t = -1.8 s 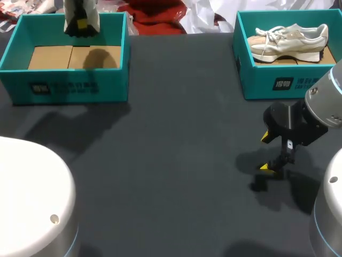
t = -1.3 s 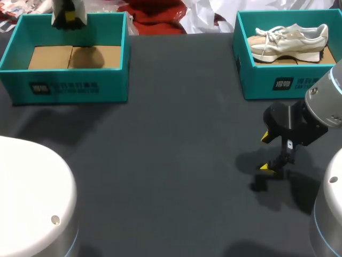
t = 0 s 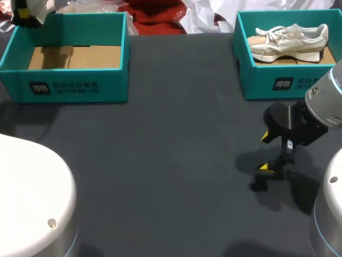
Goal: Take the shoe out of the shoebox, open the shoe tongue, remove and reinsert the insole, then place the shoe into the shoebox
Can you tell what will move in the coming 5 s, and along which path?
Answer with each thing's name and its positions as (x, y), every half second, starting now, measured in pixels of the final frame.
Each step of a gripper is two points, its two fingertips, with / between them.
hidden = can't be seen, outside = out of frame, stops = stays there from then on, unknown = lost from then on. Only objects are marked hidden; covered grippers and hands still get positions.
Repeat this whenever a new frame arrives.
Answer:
white sneaker with black logo: (30, 3) (37, 6) (39, 5) (41, 5) (43, 4) (53, 12) (56, 12) (60, 20) (62, 29) (64, 39) (65, 46)
robot's left gripper: (23, 15)/(23, 17) (19, 20)/(18, 23) (8, 13)/(5, 16) (8, 15)/(4, 17) outside (5, 17)/outside (9, 19)/(4, 20) (14, 27)/(9, 28) (17, 31)/(12, 31) (19, 39)/(14, 39) (21, 46)/(16, 45)

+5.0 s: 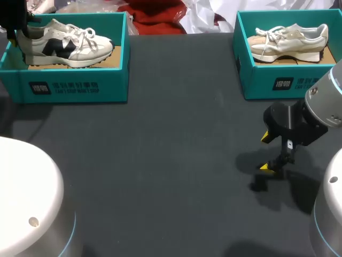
white sneaker with black logo: (65, 46) (67, 51) (69, 59) (71, 65) (72, 67) stops
robot's left gripper: (21, 46)/(16, 45) (22, 52)/(17, 52) (23, 61)/(19, 61) (28, 67)/(23, 66) (30, 72)/(26, 72) (31, 74)/(25, 73) (35, 73)/(23, 72) (41, 67)/(18, 66) (41, 54)/(14, 54) (29, 41)/outside (18, 34)/outside

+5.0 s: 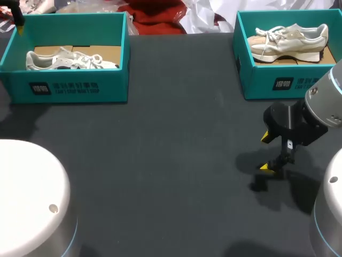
robot's right gripper: (263, 171)/(264, 145) (264, 166)/(265, 141) (270, 117)/(278, 98) (279, 96)/(292, 78) (285, 88)/(301, 73) (304, 49)/(330, 43) (304, 45)/(332, 41) (301, 24)/(331, 20) (305, 17)/(334, 11) (308, 16)/(337, 12) (309, 17)/(336, 13)

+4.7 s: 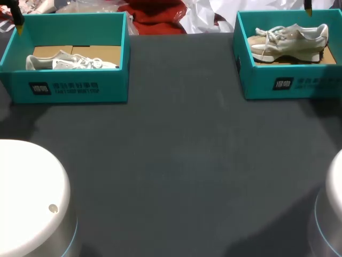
white and beige sneaker: (289, 44) (289, 44) (289, 44) (289, 44) (289, 44) (289, 44) (289, 44) (289, 42) (289, 37) (290, 32) (293, 22)
robot's right gripper: (311, 16)/(340, 11) (310, 18)/(338, 14) (312, 21)/(340, 17) (313, 25)/(340, 22) (315, 32)/(337, 29) (314, 39)/(334, 37) (316, 43)/(329, 42) (316, 46)/(327, 45) (320, 45)/(325, 45) (325, 36)/(329, 36) (332, 23)/(337, 22)

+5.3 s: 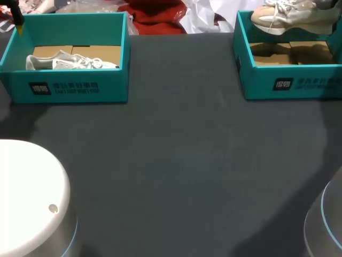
white and beige sneaker: (296, 15) (294, 8) (291, 3) (286, 4) (279, 16) (262, 38) (240, 61) (232, 69) (224, 77) (208, 101) (208, 103)
robot's right gripper: (338, 16)/outside (341, 2)/outside outside outside (334, 8)/(340, 6) (316, 35)/(322, 34) (295, 57)/(301, 57) (288, 63)/(295, 62) (279, 73)/(286, 73) (264, 99)/(270, 98) (263, 103)/(269, 102)

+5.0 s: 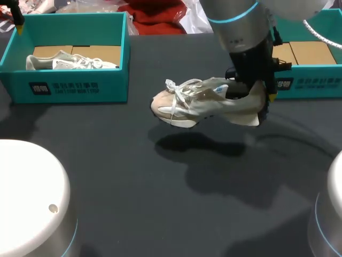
white and beige sneaker: (208, 103) (196, 121) (184, 139) (172, 157) (171, 159) (173, 161) stops
robot's right gripper: (263, 103)/(269, 102) (239, 130)/(245, 130) (231, 147)/(237, 146) (224, 154)/(229, 153) (221, 158)/(227, 158) (222, 161)/(227, 161) (219, 161)/(233, 160) (205, 147)/(237, 145) (217, 142)/(248, 138) (226, 143)/(253, 132) (243, 147)/(264, 133)

